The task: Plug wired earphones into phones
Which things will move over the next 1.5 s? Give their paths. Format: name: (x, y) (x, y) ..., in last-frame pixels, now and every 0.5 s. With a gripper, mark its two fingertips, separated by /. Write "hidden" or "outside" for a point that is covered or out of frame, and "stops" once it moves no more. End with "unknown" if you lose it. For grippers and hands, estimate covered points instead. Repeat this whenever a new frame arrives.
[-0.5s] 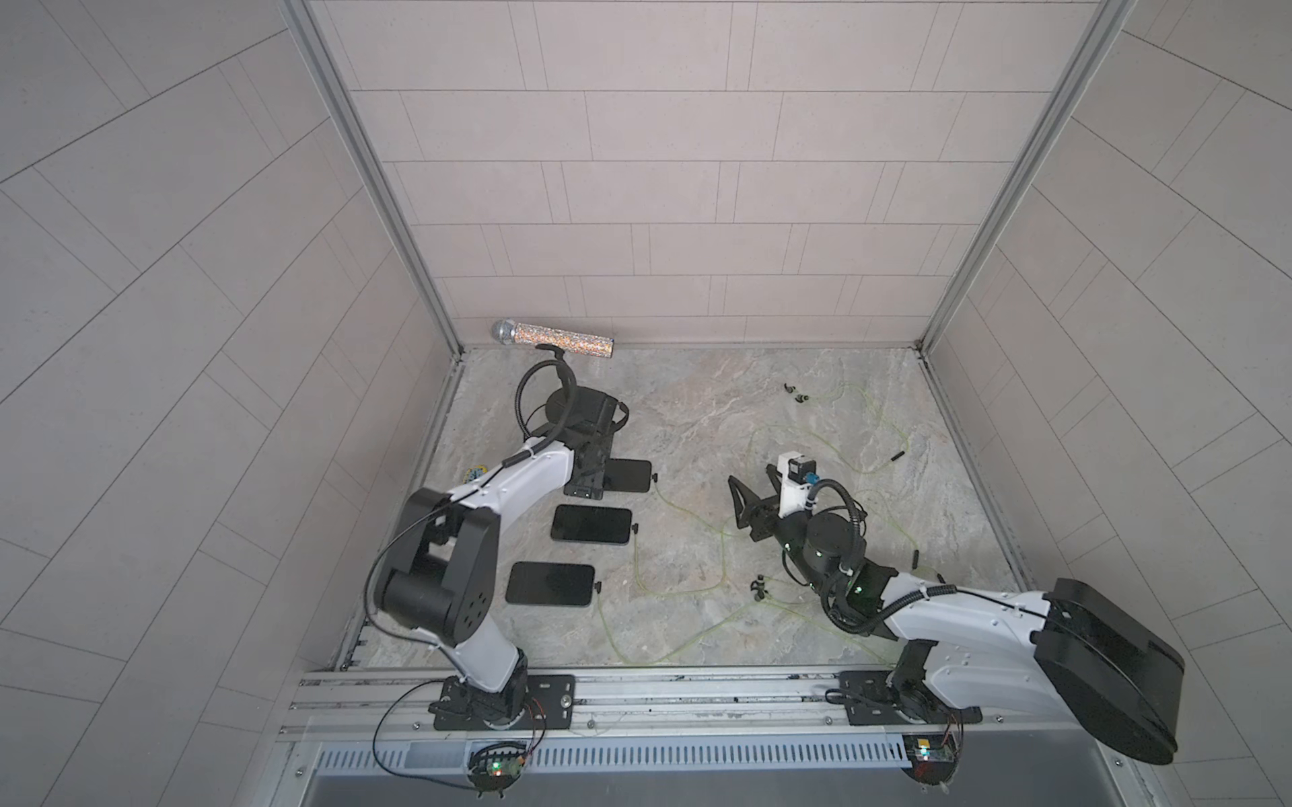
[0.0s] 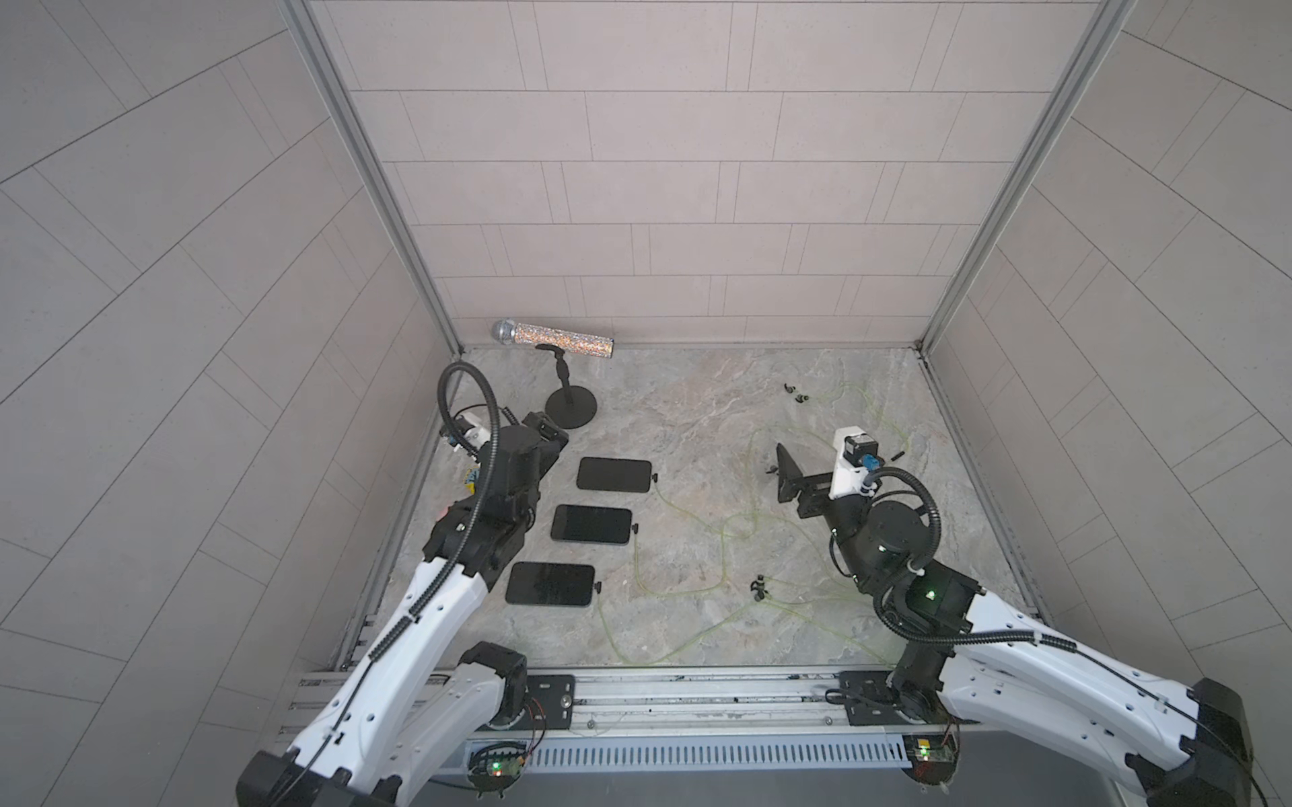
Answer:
left gripper: (505, 410)/(555, 422) (469, 462)/(530, 449) (470, 480)/(531, 462) (482, 470)/(543, 455)
right gripper: (779, 444)/(838, 442) (852, 450)/(919, 460) (860, 461)/(921, 471) (845, 453)/(904, 459)

